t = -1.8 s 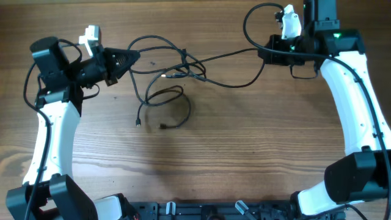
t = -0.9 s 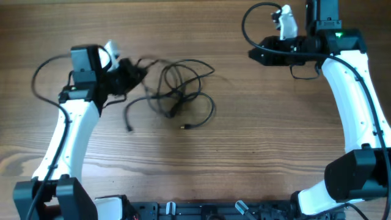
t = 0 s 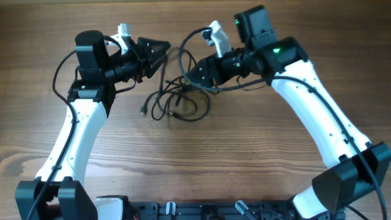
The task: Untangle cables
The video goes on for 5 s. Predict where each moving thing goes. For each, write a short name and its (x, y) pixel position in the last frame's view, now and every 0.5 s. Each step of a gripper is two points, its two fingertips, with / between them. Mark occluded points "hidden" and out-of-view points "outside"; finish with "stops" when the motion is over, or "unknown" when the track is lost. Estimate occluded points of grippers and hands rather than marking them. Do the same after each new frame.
black cable with silver plug: (177, 89) (186, 113) (185, 113) (184, 107) (192, 78) (195, 67) (194, 71) (188, 70) (180, 67) (180, 76) (183, 80)
thin black cable: (174, 101) (182, 115) (182, 115) (185, 112) (210, 94) (213, 90) (204, 95) (200, 99) (195, 107) (193, 104) (193, 103)
black cable with black plugs: (183, 100) (188, 113) (186, 114) (189, 114) (216, 102) (218, 99) (206, 101) (204, 103) (200, 107) (196, 104) (195, 103)
robot's left gripper: (166, 56)/(169, 44) (151, 82)/(160, 68) (133, 89)/(144, 75) (129, 90)/(142, 75) (129, 90)/(142, 75) (142, 80)/(155, 70) (156, 75)/(167, 70) (163, 65)/(163, 65) (162, 56)/(162, 55) (159, 63)/(159, 63) (163, 55)/(163, 55)
robot's right gripper: (188, 77)/(199, 70) (190, 81)/(204, 77) (181, 114)/(190, 98) (177, 101)/(177, 101) (194, 12)/(194, 11) (192, 42)/(192, 42) (188, 44)/(188, 44) (206, 50)/(209, 49) (197, 58)/(214, 53) (193, 66)/(208, 58) (175, 80)/(183, 65)

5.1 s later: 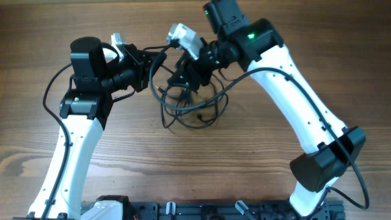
black cable with silver plug: (183, 81) (198, 73) (226, 50) (242, 65) (257, 51) (256, 58) (295, 42) (337, 49) (353, 51) (351, 49) (350, 47)
thin black cable: (193, 103) (195, 100) (198, 93) (199, 95) stops
robot's left gripper: (165, 55)/(165, 55) (158, 71)/(164, 48) (156, 74)/(165, 54) (159, 82)/(175, 66) (155, 81)/(171, 65) (149, 80)/(166, 63) (147, 83)/(164, 66) (146, 84)/(164, 67) (147, 85)/(165, 68) (153, 87)/(172, 71) (124, 82)/(140, 65)
robot's right gripper: (169, 83)/(175, 68) (195, 53)/(196, 53) outside (228, 48)/(229, 48) outside (257, 27)/(257, 26) outside (375, 17)/(377, 18) (380, 5)/outside (290, 12)/(315, 16) (224, 77)/(243, 79)

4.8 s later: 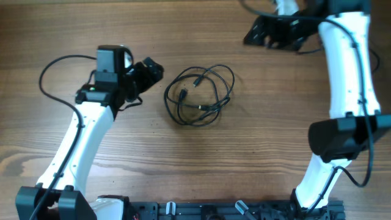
black cable with silver plug: (350, 47) (350, 47) (350, 47) (349, 48) hidden hidden hidden hidden hidden (331, 58) (331, 58)
thin black cable: (202, 94) (201, 95) (197, 97) (186, 84) (198, 68) (223, 64) (235, 68) (235, 68) (235, 68) (254, 43) (335, 43)
black cable with black plugs: (193, 100) (193, 100) (191, 101) (190, 97) (191, 95) (192, 94) (194, 93) (194, 93) (193, 92) (182, 87) (177, 84)
robot's left gripper: (143, 84)/(162, 69) (117, 84)/(133, 65) (122, 93)/(137, 74) (123, 93)/(138, 75) (125, 92)/(140, 74) (147, 93)/(166, 80) (171, 104)/(189, 101) (193, 108)/(207, 116) (200, 111)/(203, 113) (146, 58)/(146, 57) (155, 64)/(155, 64)
robot's right gripper: (243, 45)/(265, 48) (225, 95)/(237, 95) (218, 103)/(228, 103) (206, 77)/(206, 77) (208, 37)/(208, 37) (261, 14)/(262, 14) (267, 16)/(268, 16) (266, 17)/(266, 17) (266, 18)/(266, 18) outside outside

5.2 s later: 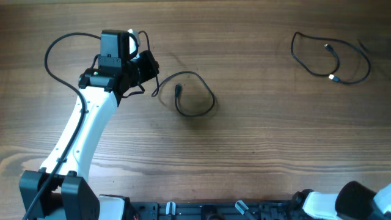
thin black cable: (382, 54) (375, 75) (370, 88) stops
black cable with black plugs: (178, 84) (180, 84) (182, 86) (188, 91) (189, 92) (189, 92) (189, 92) (195, 86) (221, 54) (247, 21) (338, 31)
robot's left gripper: (157, 65)/(157, 64) (157, 64)/(157, 64) (177, 63)/(179, 62) (172, 91)/(197, 82) (120, 75)/(139, 53) stops
robot's right gripper: outside outside (323, 25)/(342, 41) (263, 35)/(287, 42) (220, 83)/(246, 86) (209, 106)/(223, 106) (204, 101)/(219, 103) (204, 103)/(217, 105) (208, 105)/(208, 106) (268, 10)/(268, 10) outside

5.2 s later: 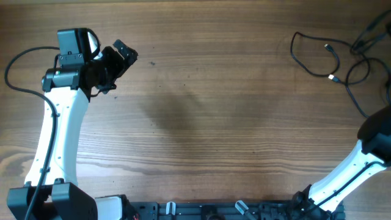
black cable with black plugs: (374, 35) (369, 48) (366, 58) hidden (366, 58) stops
robot's left gripper: (117, 75)/(136, 54) (117, 75)/(136, 54) (117, 75)/(136, 54) (117, 75)/(136, 54) (117, 75)/(136, 54) (117, 75)/(136, 54) (117, 75)/(136, 54) (117, 75)/(136, 54) (113, 74)/(134, 54) (106, 90)/(136, 90) (100, 109)/(133, 110)
robot's right gripper: (390, 27)/outside outside (262, 38)/(294, 36) (253, 63)/(287, 60) (274, 57)/(315, 38) (280, 105)/(318, 94) (268, 120)/(302, 107) stops

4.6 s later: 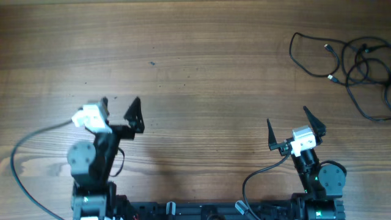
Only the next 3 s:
robot's left gripper: (106, 99)/(137, 99) (100, 111)/(133, 112) (106, 117)/(136, 116) stops

